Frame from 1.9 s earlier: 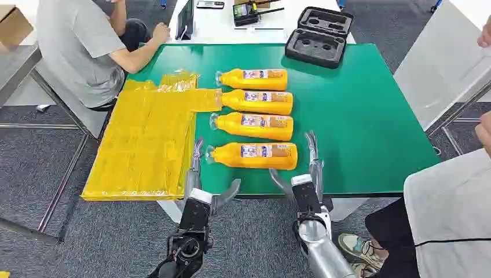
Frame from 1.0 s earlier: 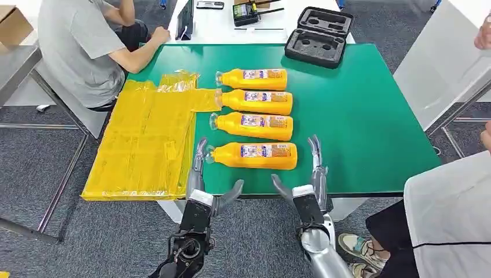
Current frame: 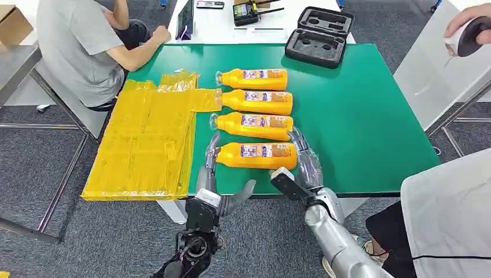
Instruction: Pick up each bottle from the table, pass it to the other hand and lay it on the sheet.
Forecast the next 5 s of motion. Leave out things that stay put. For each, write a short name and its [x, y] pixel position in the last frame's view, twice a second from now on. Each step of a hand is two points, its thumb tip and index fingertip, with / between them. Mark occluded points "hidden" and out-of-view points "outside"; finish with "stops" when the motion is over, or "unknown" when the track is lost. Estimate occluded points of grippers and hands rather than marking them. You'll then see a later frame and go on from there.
right robot hand: [271, 170]/[289, 132] [269, 170]/[279, 137] [268, 170]/[278, 137] [269, 170]/[278, 137] [270, 169]/[279, 137] [272, 168]/[279, 137] [272, 168]/[279, 136] [273, 168]/[277, 139] [275, 167]/[276, 141] [277, 168]/[277, 142] [280, 167]/[284, 141]
operator's right hand: [477, 40]/[446, 35] [456, 49]/[427, 42] [450, 48]/[422, 40] [440, 52]/[413, 44] [430, 56]/[405, 47] [420, 59]/[396, 51] [416, 60]/[392, 53] [414, 65]/[394, 58] [409, 68]/[390, 61] [414, 62]/[395, 60] [432, 50]/[409, 52]

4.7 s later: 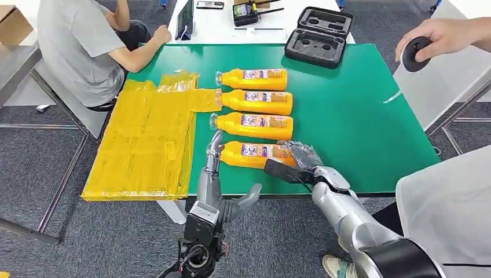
orange detergent bottle: [254, 155] [263, 145] [272, 134] [259, 126] [242, 138] [229, 145] [220, 149] [212, 152] [206, 153] [210, 149] [213, 147]
left robot hand: [259, 185]/[220, 131] [245, 179]/[206, 130] [231, 174]/[191, 129] [236, 188]/[209, 152] [229, 175]/[202, 144] [228, 171]/[200, 148] [224, 167]/[198, 149] [219, 163]/[194, 148] [214, 159]/[191, 148] [207, 160]/[189, 144] [208, 163]/[189, 144]
right robot hand: [278, 168]/[278, 142] [282, 166]/[288, 140] [287, 165]/[298, 137] [275, 160]/[291, 131] [264, 172]/[274, 138] [254, 176]/[263, 142] [247, 179]/[254, 145] [241, 181]/[247, 148] [236, 183]/[241, 149] [239, 179]/[246, 145] [241, 177]/[248, 144]
seated person's right hand: [163, 25]/[170, 29] [163, 25]/[170, 29] [163, 25]/[170, 29] [163, 25]/[170, 29] [168, 24]/[177, 25] [166, 23]/[176, 25] [166, 22]/[175, 24] [166, 22]/[176, 22] [167, 23]/[177, 21] [169, 24]/[181, 23] [162, 24]/[170, 28]
operator's right hand: [417, 59]/[397, 60] [442, 44]/[417, 46] [468, 29]/[436, 32] [481, 37]/[445, 44] [488, 48]/[455, 56] [490, 51]/[464, 65] [490, 51]/[464, 67] [490, 50]/[461, 67] [489, 50]/[459, 68] [489, 49]/[460, 69] [490, 53]/[464, 71]
operator's left hand: outside outside [490, 136]/[480, 143] [489, 127]/[476, 134] [489, 139]/[479, 127] [489, 151]/[477, 123] [489, 145]/[475, 125] [490, 136]/[475, 129] [490, 128]/[476, 129] [490, 123]/[486, 120] [490, 124]/[489, 119]

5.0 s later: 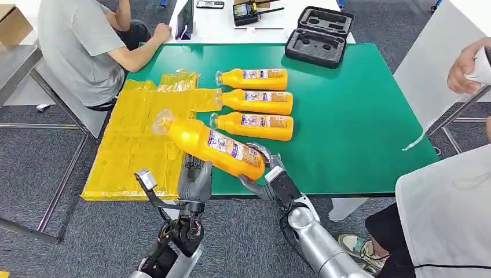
left robot hand: [208, 163]/[189, 144] [216, 164]/[195, 146] [221, 165]/[198, 148] [223, 167]/[199, 151] [217, 167]/[200, 152] [201, 163]/[203, 151] [211, 167]/[200, 152] [221, 170]/[198, 153] [219, 170]/[198, 153] stops
seated person's left hand: outside outside outside outside outside outside outside [138, 8]/[142, 13] [130, 36]/[143, 38] outside outside
operator's right hand: [490, 53]/[464, 71] [490, 51]/[472, 68] [490, 50]/[478, 67] [490, 46]/[480, 63] [490, 42]/[480, 58] [490, 45]/[476, 64] [490, 48]/[472, 68] [490, 45]/[473, 65] [490, 46]/[475, 68] [490, 52]/[476, 75] [490, 50]/[473, 72]
operator's left hand: [490, 124]/[489, 119] [490, 124]/[489, 119] [490, 124]/[488, 119] [490, 123]/[487, 119] [490, 122]/[486, 118] [490, 118]/[483, 117] [490, 117]/[480, 116] stops

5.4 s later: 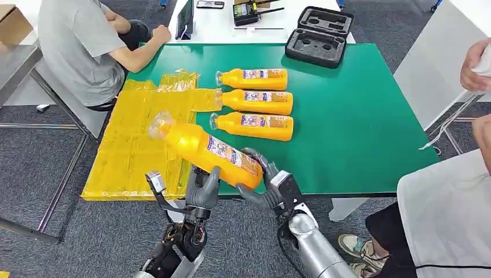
orange detergent bottle: [209, 152] [212, 154] [206, 142] [195, 136] [177, 134] [161, 133] [157, 144] [157, 155] [160, 152] stops
left robot hand: [217, 167]/[196, 151] [221, 168]/[198, 150] [219, 159]/[189, 137] [206, 151]/[179, 125] [180, 150]/[167, 120] [165, 148]/[155, 119] [161, 157]/[158, 130] [159, 166]/[160, 141] [158, 166]/[162, 138] [164, 169]/[164, 131] [174, 171]/[152, 134]
right robot hand: [238, 185]/[242, 149] [239, 189]/[256, 142] [245, 194]/[263, 147] [250, 196]/[271, 151] [248, 198]/[269, 154] [246, 199]/[269, 153] [249, 196]/[274, 147] [250, 193]/[275, 143] [247, 191]/[272, 140] [251, 188]/[278, 138] [265, 179]/[304, 134]
seated person's right hand: [161, 26]/[169, 29] [161, 26]/[169, 29] [161, 26]/[169, 29] [161, 26]/[169, 29] [161, 26]/[169, 29] [161, 26]/[169, 29] [161, 26]/[169, 29] [161, 26]/[169, 29] [161, 26]/[169, 29] [161, 26]/[169, 29] [193, 68]/[197, 77]
seated person's left hand: outside outside outside outside outside outside [114, 21]/[125, 24] [126, 16]/[137, 15] [140, 38]/[155, 35] [143, 43]/[158, 40] [140, 47]/[153, 45]
operator's right hand: [490, 46]/[470, 67] [490, 45]/[467, 62] [490, 44]/[465, 59] [490, 42]/[467, 56] outside outside outside outside outside outside outside
operator's left hand: [490, 118]/[477, 121] [489, 122]/[471, 126] [489, 126]/[473, 129] [460, 115]/[436, 118] [390, 107]/[367, 115] [347, 109]/[327, 117] [329, 114]/[310, 121] [329, 117]/[309, 124] [364, 104]/[341, 116] outside outside

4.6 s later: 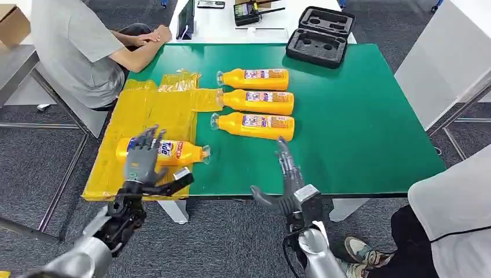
orange detergent bottle: [161, 152] [161, 152] [161, 152] [161, 152] [160, 122] [159, 76] stops
orange detergent bottle: [254, 125] [254, 126] [257, 141] [261, 163] [261, 164] [261, 165] [261, 165] [261, 161] stops
left robot hand: [166, 170]/[164, 130] [176, 172]/[149, 135] [183, 173]/[144, 142] [184, 174]/[158, 145] [182, 176]/[173, 142] [185, 180]/[179, 143] [204, 187]/[195, 147] [222, 188]/[202, 141] [226, 183]/[196, 131] [229, 181]/[195, 128] [232, 183]/[200, 128]
right robot hand: [252, 187]/[279, 138] [268, 176]/[310, 133] [282, 172]/[334, 134] [291, 173]/[340, 141] [286, 174]/[331, 140] [271, 177]/[311, 138] [271, 177]/[298, 134] [276, 170]/[291, 131] [275, 167]/[284, 133] [273, 167]/[278, 134] [274, 168]/[279, 137]
seated person's right hand: [161, 26]/[169, 29] [200, 78]/[204, 89] [227, 124]/[226, 141] [211, 145]/[205, 163] [179, 112]/[172, 127] [145, 51]/[144, 54] outside outside outside outside outside
seated person's left hand: [143, 43]/[157, 40] [139, 48]/[152, 46] [138, 51]/[150, 50] [139, 51]/[151, 51] [138, 51]/[150, 51] [137, 50]/[150, 49] stops
operator's right hand: outside outside outside outside outside [471, 10]/[446, 11] [446, 18]/[419, 12] [444, 25]/[416, 20] [451, 26]/[420, 24] [444, 30]/[414, 27] [430, 38]/[403, 34]

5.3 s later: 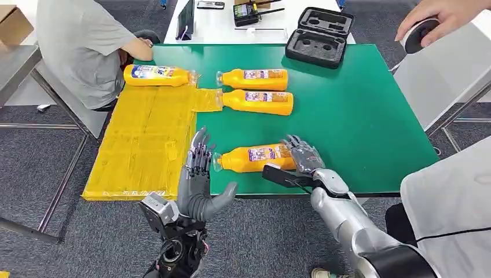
orange detergent bottle: [261, 158] [261, 157] [262, 157] [262, 157] [264, 147] [266, 138] [235, 132] [222, 144] [218, 150] [216, 147] [215, 146]
left robot hand: [235, 184]/[205, 127] [236, 184]/[206, 129] [235, 184]/[206, 129] [232, 179]/[198, 127] [213, 165]/[172, 123] [205, 164]/[170, 129] [227, 177]/[209, 149] [220, 164]/[192, 138] [203, 153]/[172, 129] [212, 158]/[182, 135] [219, 162]/[189, 139]
right robot hand: [275, 168]/[282, 140] [277, 168]/[282, 140] [279, 170]/[282, 142] [281, 172]/[284, 143] [281, 172]/[289, 145] [277, 168]/[289, 141] [249, 168]/[261, 137] [239, 178]/[249, 146] [237, 183]/[245, 151] [235, 181]/[243, 149] [233, 180]/[241, 147]
operator's right hand: [423, 44]/[397, 39] [414, 50]/[395, 47] [406, 55]/[388, 54] [415, 29]/[394, 38] [440, 20]/[419, 31] [488, 17]/[470, 34] [489, 30]/[470, 52] [489, 46]/[467, 66] [490, 47]/[471, 68] [490, 46]/[476, 67] [490, 46]/[479, 67]

